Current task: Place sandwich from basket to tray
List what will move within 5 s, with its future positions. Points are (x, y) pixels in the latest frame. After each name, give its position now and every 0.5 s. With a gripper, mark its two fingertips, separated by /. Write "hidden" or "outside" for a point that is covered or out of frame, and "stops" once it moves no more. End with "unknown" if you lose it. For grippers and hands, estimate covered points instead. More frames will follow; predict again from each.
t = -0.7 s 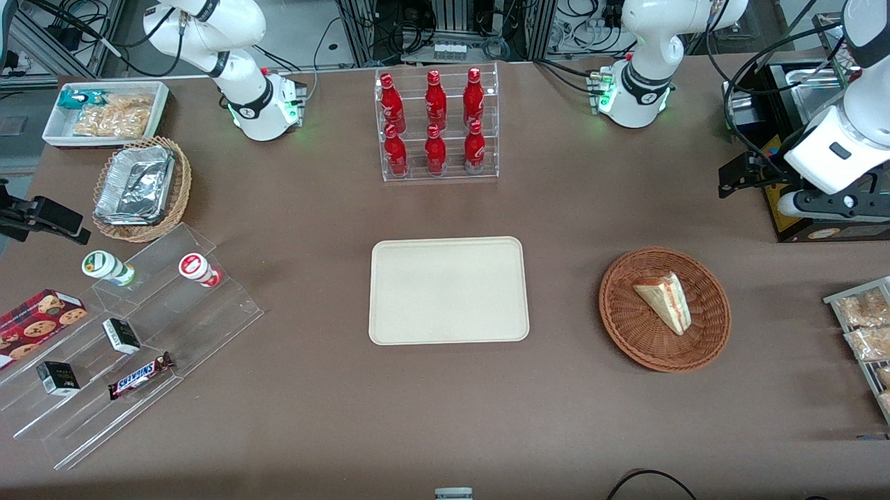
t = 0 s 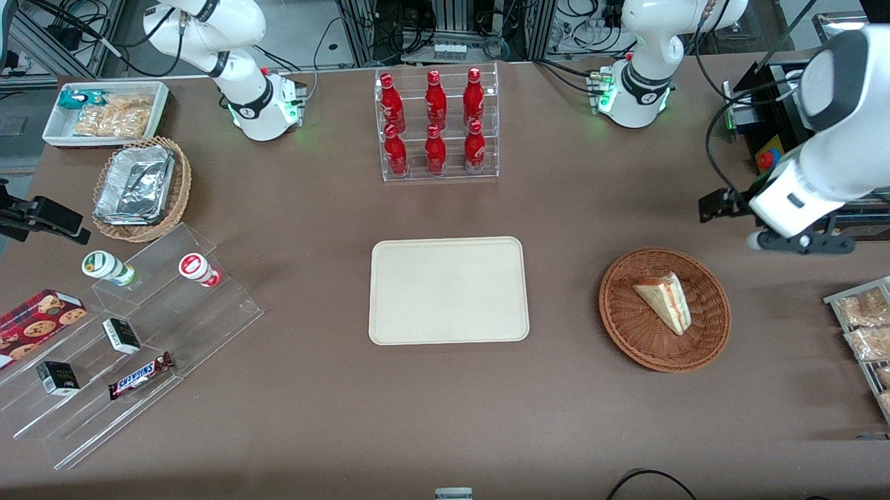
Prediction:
triangular sandwich: (665, 300) (665, 300) (665, 300) (664, 300) (637, 302) (611, 303) (572, 304) (491, 298) (453, 293) stops
gripper: (703, 218)/(755, 221) (673, 264)/(715, 259) (666, 295)/(696, 273) (656, 305)/(679, 280) (654, 299)/(667, 285) (653, 287)/(659, 284) (570, 283)/(577, 282) (485, 280)/(492, 279) (446, 275)/(452, 274) (445, 274)/(451, 274) (435, 277)/(462, 272)

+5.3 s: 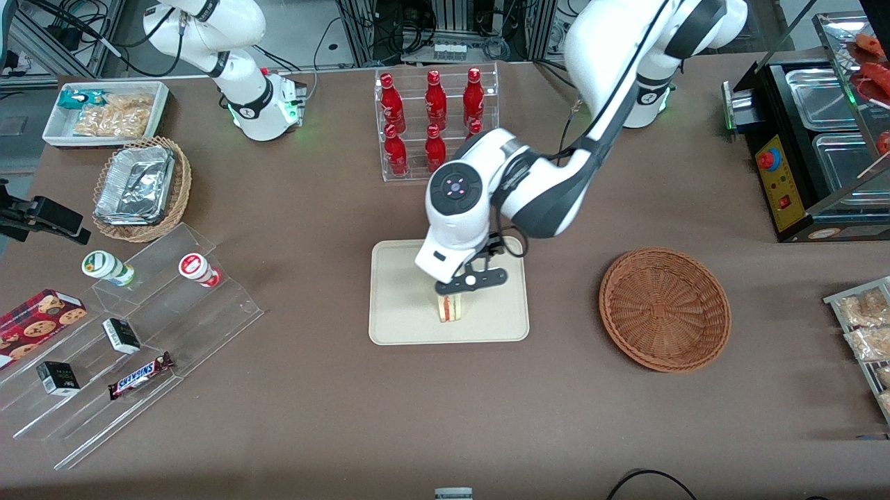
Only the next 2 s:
gripper: (443, 266)/(485, 258) (518, 261)/(563, 246) (594, 252)/(640, 240) (663, 218)/(715, 214) (728, 182)/(785, 184)

